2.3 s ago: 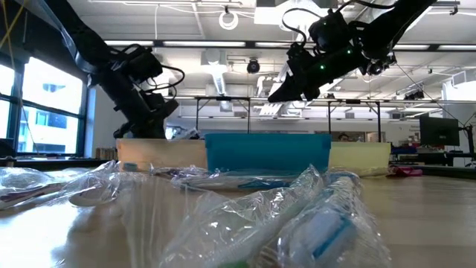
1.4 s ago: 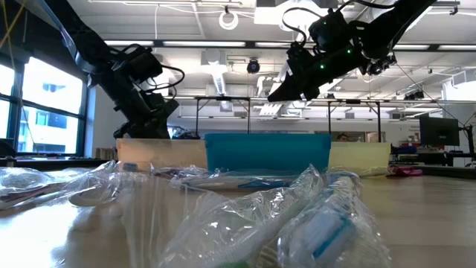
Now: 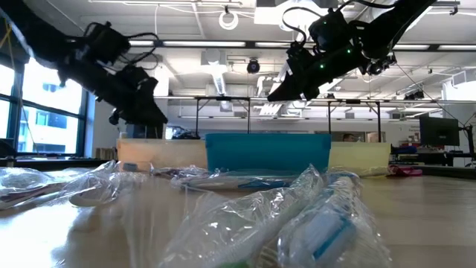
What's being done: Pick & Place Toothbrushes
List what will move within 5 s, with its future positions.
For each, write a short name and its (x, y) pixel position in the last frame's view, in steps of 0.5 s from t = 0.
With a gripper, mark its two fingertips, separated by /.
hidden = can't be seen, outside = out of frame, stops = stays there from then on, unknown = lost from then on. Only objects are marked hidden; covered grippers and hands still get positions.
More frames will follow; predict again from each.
robot's left gripper: (161, 124)/(167, 121) (157, 92)/(160, 89) (157, 79)/(156, 74) (155, 70)/(151, 64) (154, 73)/(152, 64) (153, 78)/(150, 69) (153, 78)/(150, 69) (153, 78)/(150, 69) (153, 78)/(150, 69) (153, 78)/(150, 70) (150, 85)/(147, 77)
robot's right gripper: (269, 99)/(269, 99) (267, 94)/(267, 94) (263, 86)/(263, 86) (254, 72)/(254, 72) (249, 62)/(249, 62) (248, 55)/(248, 55) (266, 34)/(266, 34) (287, 62)/(287, 62) (292, 93)/(292, 98) (302, 111)/(301, 117) (316, 176)/(312, 175)

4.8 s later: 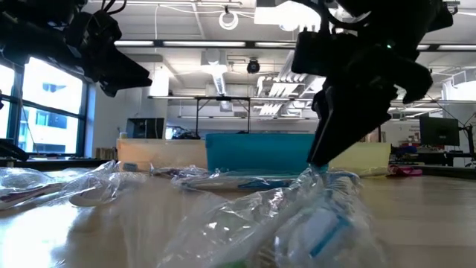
blue toothbrush in plastic wrapper: (266, 181) (268, 181) (268, 180) (262, 95) (245, 54) (230, 52) (214, 49) stops
robot's left gripper: (151, 83)/(148, 74) (149, 87)/(147, 79) (148, 89)/(145, 82) (152, 81)/(149, 73) (157, 70)/(155, 60) (157, 79)/(158, 70) (160, 62)/(160, 52) (167, 70)/(168, 62) (165, 70)/(165, 60) (165, 52)/(164, 44) (181, 57)/(181, 50)
robot's right gripper: (315, 163)/(311, 163) (317, 194)/(314, 191) (319, 192)/(318, 191) (308, 109)/(308, 109) (275, 72)/(275, 72) (252, 82)/(252, 82) (230, 68)/(230, 69) (227, 77)/(227, 77) (227, 70)/(227, 70) stops

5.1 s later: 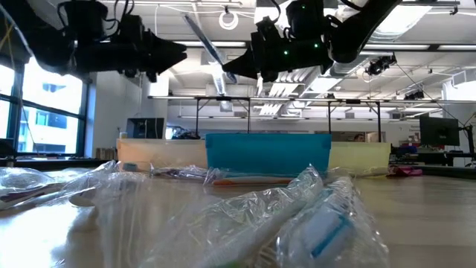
blue toothbrush in plastic wrapper: (210, 48) (212, 53) (213, 58) (213, 60) (214, 67) (211, 77) (200, 91) (187, 106) (175, 121) (173, 125) (170, 132)
robot's left gripper: (187, 55)/(186, 48) (205, 48)/(204, 40) (208, 42)/(205, 35) (208, 44)/(208, 43) (209, 51)/(209, 50) (207, 57)/(207, 57) (192, 85)/(192, 84) (181, 113)/(181, 112) (181, 121)/(182, 120) (179, 126)/(180, 124) (176, 129)/(181, 124)
robot's right gripper: (225, 68)/(225, 68) (226, 76)/(226, 76) (227, 77)/(227, 77) (227, 77)/(227, 77) (226, 75)/(227, 77) (229, 73)/(234, 79) (241, 76)/(246, 81) stops

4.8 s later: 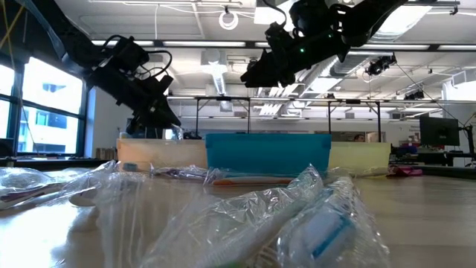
blue toothbrush in plastic wrapper: (170, 130) (170, 135) (168, 140) (168, 142) (166, 144) hidden hidden hidden hidden hidden hidden
robot's left gripper: (177, 128)/(180, 125) (172, 130)/(179, 125) (171, 130)/(177, 128) (170, 130)/(177, 127) (172, 125)/(182, 122) (175, 121)/(185, 116) (175, 121)/(186, 115) (176, 120)/(185, 115) (179, 108)/(183, 104) (181, 97)/(182, 96) (179, 106)/(179, 106)
robot's right gripper: (243, 79)/(247, 85) (243, 79)/(247, 85) (243, 79)/(247, 85) (243, 79)/(247, 85) (243, 79)/(247, 85) (242, 79)/(247, 84) (242, 79)/(247, 84) (242, 79)/(247, 84) (243, 81)/(248, 85) (262, 84)/(264, 85) (280, 78)/(280, 78)

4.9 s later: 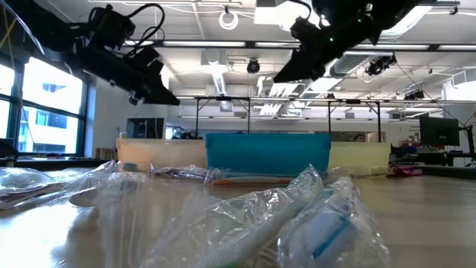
robot's left gripper: (179, 103)/(179, 103) (182, 105)/(182, 105) (169, 120)/(169, 120) (144, 121)/(144, 121) (143, 126)/(143, 126) (143, 127)/(143, 127) (141, 129)/(141, 129) (140, 130)/(141, 130) (130, 147)/(132, 149) (135, 150)/(135, 150) (131, 149)/(131, 150)
robot's right gripper: (276, 80)/(276, 80) (295, 61)/(295, 61) (296, 63)/(296, 63) (296, 63)/(296, 63) (296, 64)/(296, 64) (296, 64)/(296, 64) (296, 66)/(296, 66) stops

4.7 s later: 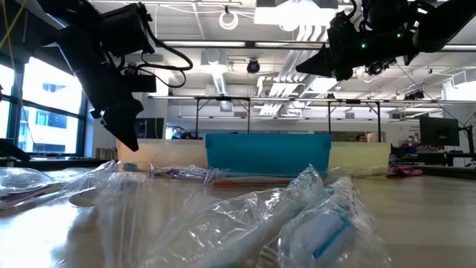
wrapped toothbrush with teal bristles: (164, 171) (164, 171) (164, 171) (163, 171) (163, 172) (162, 172) (150, 173) (104, 168) stops
robot's left gripper: (136, 149)/(136, 149) (124, 144)/(124, 144) (125, 151)/(125, 151) (137, 152)/(137, 152) (145, 159)/(145, 159) (143, 169)/(143, 169) (126, 175)/(126, 175) (91, 154)/(91, 154) (96, 131)/(96, 131) (149, 132)/(149, 132) (150, 138)/(148, 138)

